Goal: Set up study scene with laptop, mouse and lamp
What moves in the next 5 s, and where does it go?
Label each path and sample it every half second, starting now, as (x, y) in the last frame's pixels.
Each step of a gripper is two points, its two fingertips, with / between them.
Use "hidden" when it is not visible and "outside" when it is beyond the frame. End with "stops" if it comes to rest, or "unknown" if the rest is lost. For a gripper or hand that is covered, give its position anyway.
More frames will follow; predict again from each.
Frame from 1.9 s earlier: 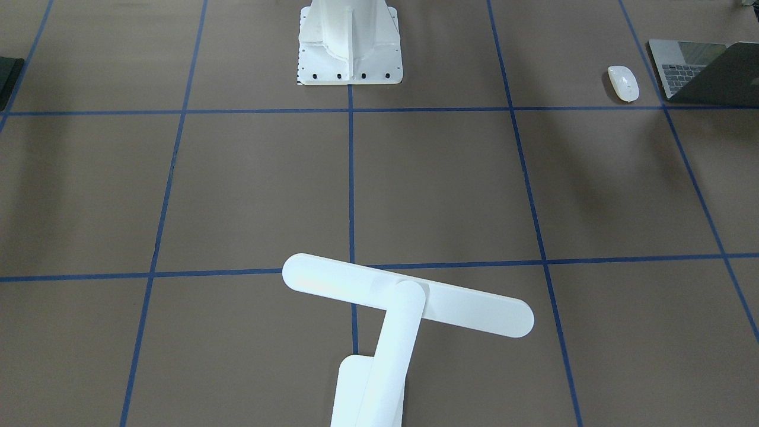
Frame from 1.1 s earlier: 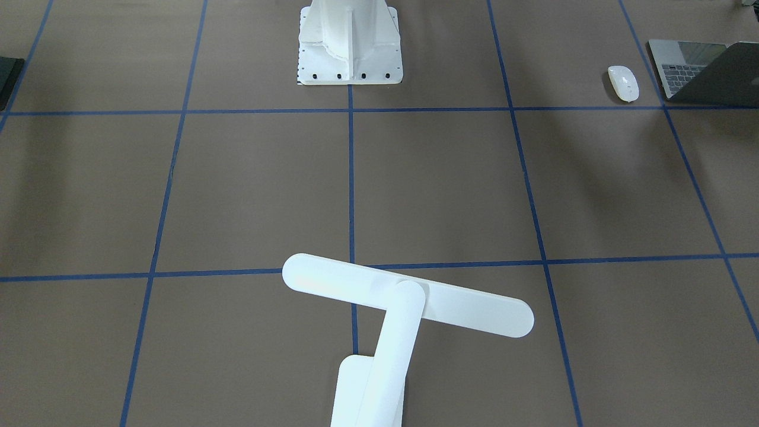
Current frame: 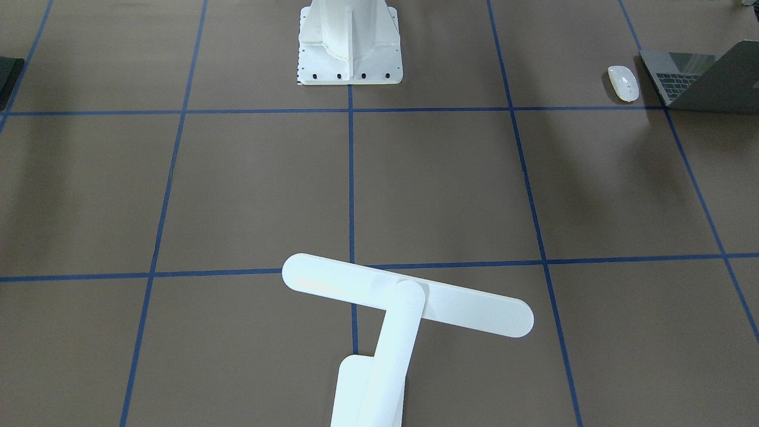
grey open laptop: (714, 79) (731, 98) (743, 115) (703, 126) (662, 138) (618, 146) (566, 151) (514, 155) (484, 164) (467, 175) (450, 187)
robot's left gripper: outside outside outside outside outside (631, 118)/(632, 120) (553, 127)/(553, 129) (512, 137)/(512, 140) (487, 160)/(487, 163) (478, 177)/(478, 179) (470, 201)/(470, 203)

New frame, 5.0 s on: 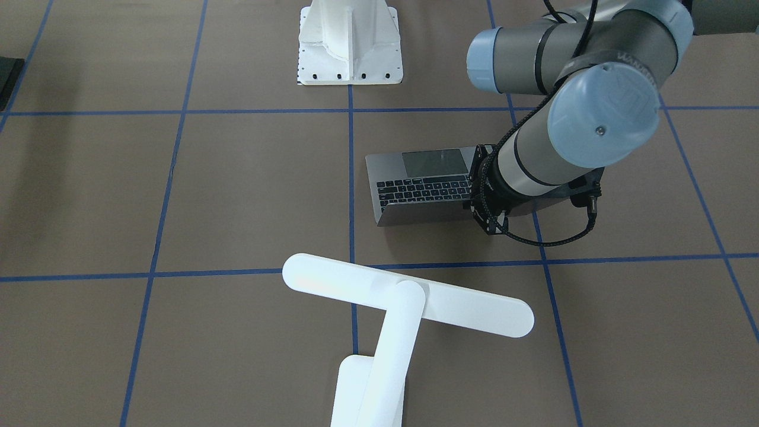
grey open laptop: (448, 187) (446, 195) (443, 202) (441, 209) stops
robot's left gripper: (469, 202)/(470, 205) (463, 227)/(464, 229) (457, 239)/(458, 242) (455, 241)/(456, 247) (460, 218)/(463, 268) (486, 183)/(490, 234) (512, 130)/(509, 176) (560, 141)/(539, 177) (584, 149)/(555, 180) (606, 140)/(566, 160) (612, 136)/(570, 153)

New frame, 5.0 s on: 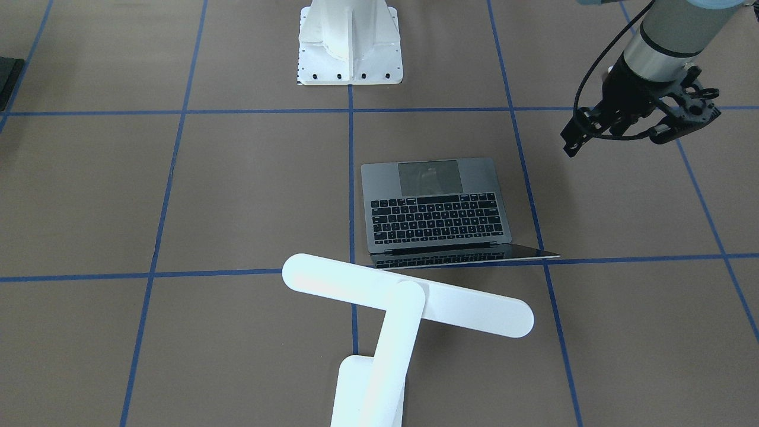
black mouse pad: (6, 79) (6, 79) (6, 79) (6, 78) (7, 74) (8, 71) (10, 73) (13, 77) (18, 82) (44, 96) (115, 119)
robot's left gripper: (612, 136)/(570, 153) (612, 136)/(570, 152) (612, 132)/(569, 148) (611, 131)/(568, 147) (611, 131)/(568, 147) (611, 131)/(568, 147) (611, 131)/(568, 147) (611, 132)/(568, 148) (615, 134)/(573, 150) (639, 136)/(597, 155) (668, 146)/(626, 168)
robot's right gripper: outside outside outside outside outside outside outside outside (10, 62)/(10, 62) (45, 79)/(45, 79) (135, 88)/(134, 88)

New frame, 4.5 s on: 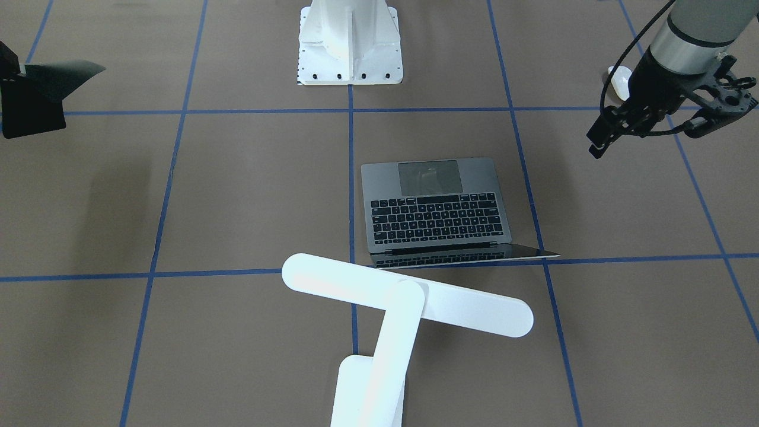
black mouse pad: (43, 96) (114, 118) (185, 141) (243, 160) (267, 173) (292, 186) (304, 193) stops
robot's left gripper: (638, 136)/(596, 155) (667, 145)/(625, 168) (693, 151)/(650, 174) (697, 152)/(654, 176) (698, 160)/(656, 184) (699, 164)/(657, 188) (699, 165)/(657, 189) (699, 166)/(657, 190) stops
robot's right gripper: (44, 78)/(44, 78) (133, 87)/(133, 87) (198, 124)/(198, 124) (246, 163)/(246, 163) (278, 190)/(277, 190) (302, 202)/(302, 202) (315, 211)/(315, 211) (318, 222)/(317, 222) (324, 220)/(324, 220) (326, 218)/(326, 218) (318, 220)/(318, 220)

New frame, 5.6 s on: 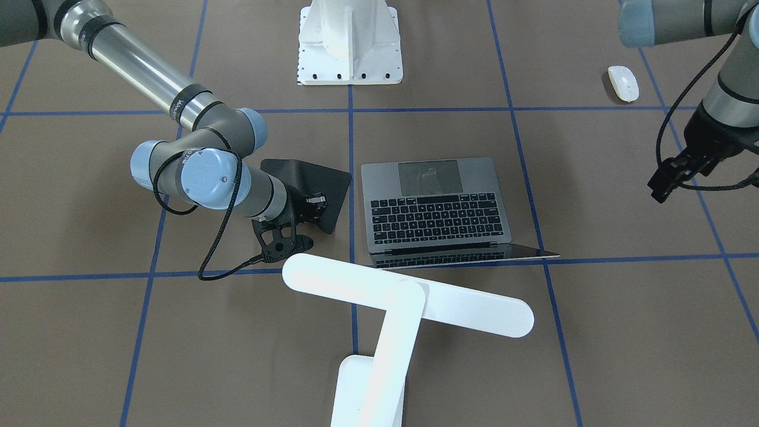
robot's left gripper: (700, 174)/(659, 198) (700, 174)/(659, 198) (700, 174)/(659, 198) (701, 175)/(659, 199) (701, 175)/(660, 200) (709, 175)/(663, 195) (727, 151)/(680, 165) (717, 134)/(680, 144) (658, 114)/(628, 126) (662, 87)/(631, 95) (652, 78)/(620, 83)
robot's right gripper: (314, 219)/(314, 220) (315, 215)/(315, 215) (318, 214)/(318, 214) (331, 208)/(313, 219) (334, 214)/(297, 235) (307, 239)/(265, 256) (241, 241)/(195, 251) (206, 235)/(161, 242) (173, 227)/(127, 234) (155, 209)/(105, 216) (148, 200)/(99, 209)

